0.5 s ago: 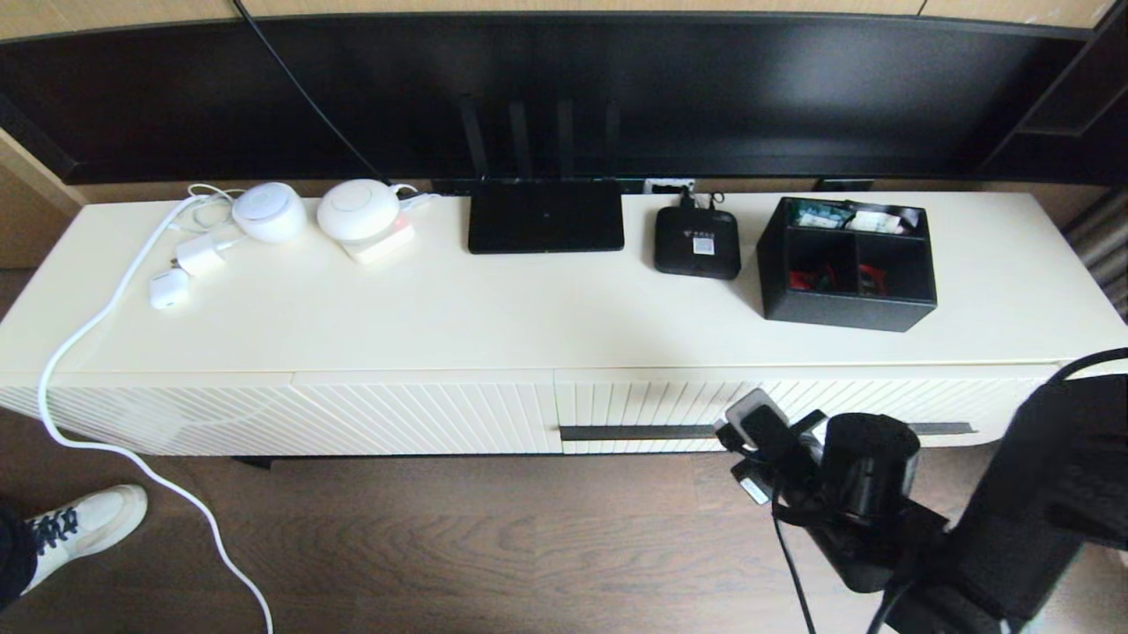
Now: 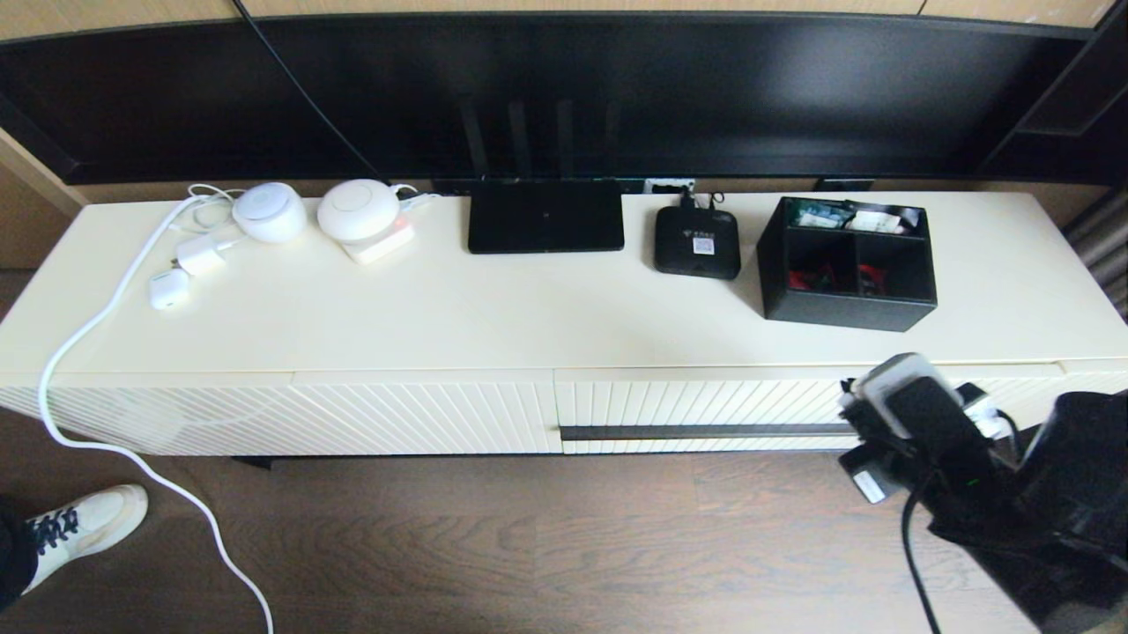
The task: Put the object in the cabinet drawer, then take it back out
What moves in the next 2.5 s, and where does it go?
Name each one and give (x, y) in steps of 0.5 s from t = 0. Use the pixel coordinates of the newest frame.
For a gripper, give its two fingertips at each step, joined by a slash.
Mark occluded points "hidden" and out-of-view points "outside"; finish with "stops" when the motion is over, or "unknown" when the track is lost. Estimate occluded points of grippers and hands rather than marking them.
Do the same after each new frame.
robot's right gripper: (841, 385)/(843, 384) outside outside outside outside outside

